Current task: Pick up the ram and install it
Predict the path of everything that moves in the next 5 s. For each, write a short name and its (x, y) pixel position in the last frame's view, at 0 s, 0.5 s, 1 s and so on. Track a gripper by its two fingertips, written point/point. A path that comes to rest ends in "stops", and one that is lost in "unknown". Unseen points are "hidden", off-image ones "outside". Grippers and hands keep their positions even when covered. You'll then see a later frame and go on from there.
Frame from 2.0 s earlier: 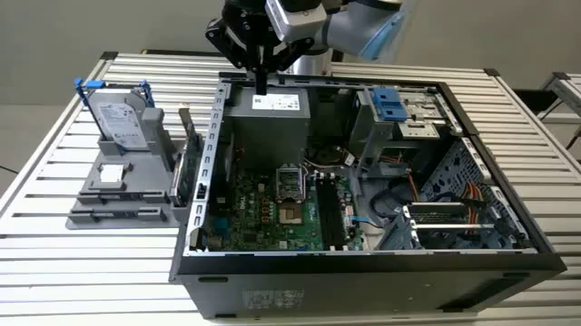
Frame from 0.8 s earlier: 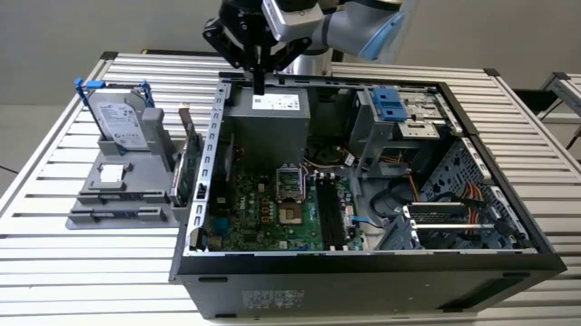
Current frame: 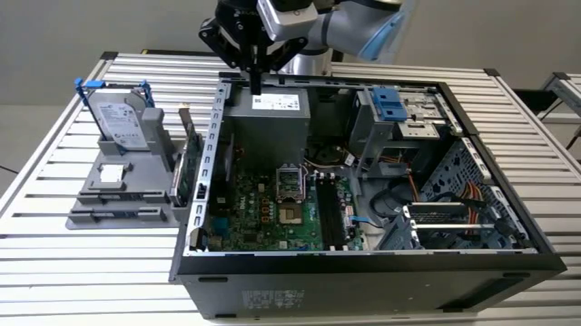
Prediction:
gripper: (257, 91)/(257, 91) (254, 91)/(254, 91) (252, 90)/(252, 90) (250, 90)/(250, 90) (248, 90)/(248, 90) (245, 90)/(245, 90) (241, 90)/(241, 90) (236, 90)/(236, 90) (231, 90)/(231, 90) (225, 90)/(225, 90) (219, 89)/(219, 89)

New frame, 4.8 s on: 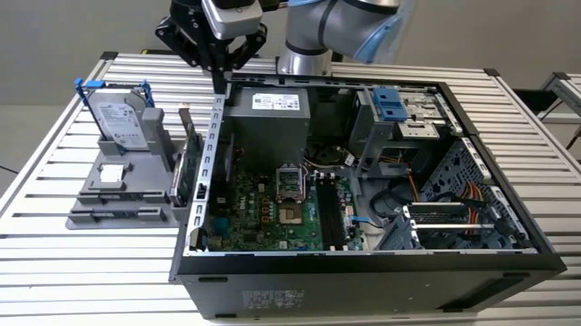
gripper: (221, 89)/(221, 89) (215, 89)/(215, 89) (208, 89)/(208, 89) (202, 89)/(202, 89) (194, 89)/(194, 89) (186, 88)/(186, 88) (180, 88)/(180, 88) (173, 88)/(173, 88) (165, 88)/(165, 88) (160, 88)/(160, 88) (157, 88)/(157, 88)

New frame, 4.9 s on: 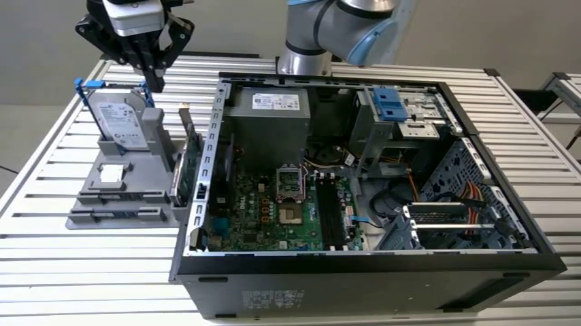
gripper: (157, 88)/(157, 88) (154, 87)/(154, 87) (151, 87)/(151, 87) (150, 87)/(150, 87) (149, 87)/(149, 87) (147, 87)/(147, 87) (145, 87)/(145, 87) (145, 87)/(145, 87) (144, 87)/(144, 87) (141, 87)/(141, 87) (139, 87)/(139, 87)

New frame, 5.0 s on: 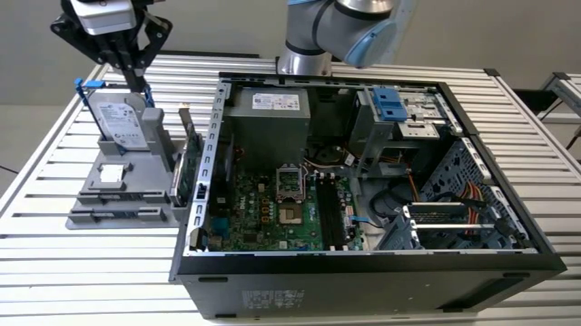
gripper: (139, 87)/(139, 87) (135, 87)/(135, 87) (131, 87)/(131, 87) (126, 87)/(126, 87) (121, 86)/(121, 86) (119, 86)/(119, 86) (117, 86)/(117, 86) (114, 86)/(114, 86) (110, 86)/(110, 86) (106, 86)/(106, 86) (102, 86)/(102, 86)

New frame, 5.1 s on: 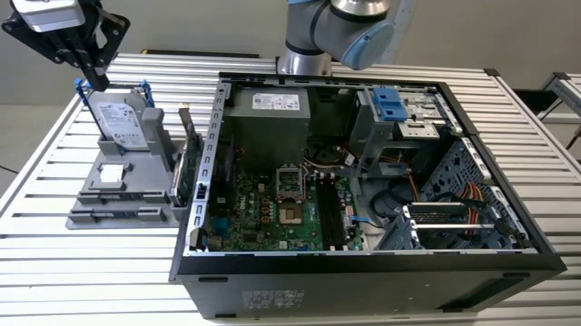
gripper: (101, 86)/(101, 86) (97, 86)/(97, 86) (93, 86)/(93, 86) (91, 85)/(91, 85) (91, 86)/(91, 86) (90, 87)/(90, 87) (88, 90)/(88, 90) (87, 92)/(87, 92) (85, 95)/(85, 95) (83, 97)/(83, 97) (81, 100)/(81, 100)

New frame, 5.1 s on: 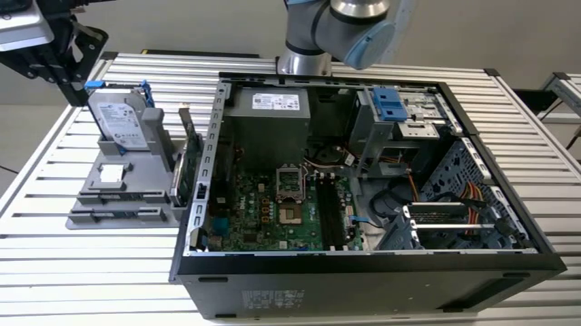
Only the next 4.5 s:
gripper: (80, 101)/(80, 101) (78, 104)/(78, 104) (76, 107)/(76, 107) (73, 110)/(73, 110) (71, 113)/(71, 113) (69, 116)/(69, 116) (68, 119)/(68, 119) stops

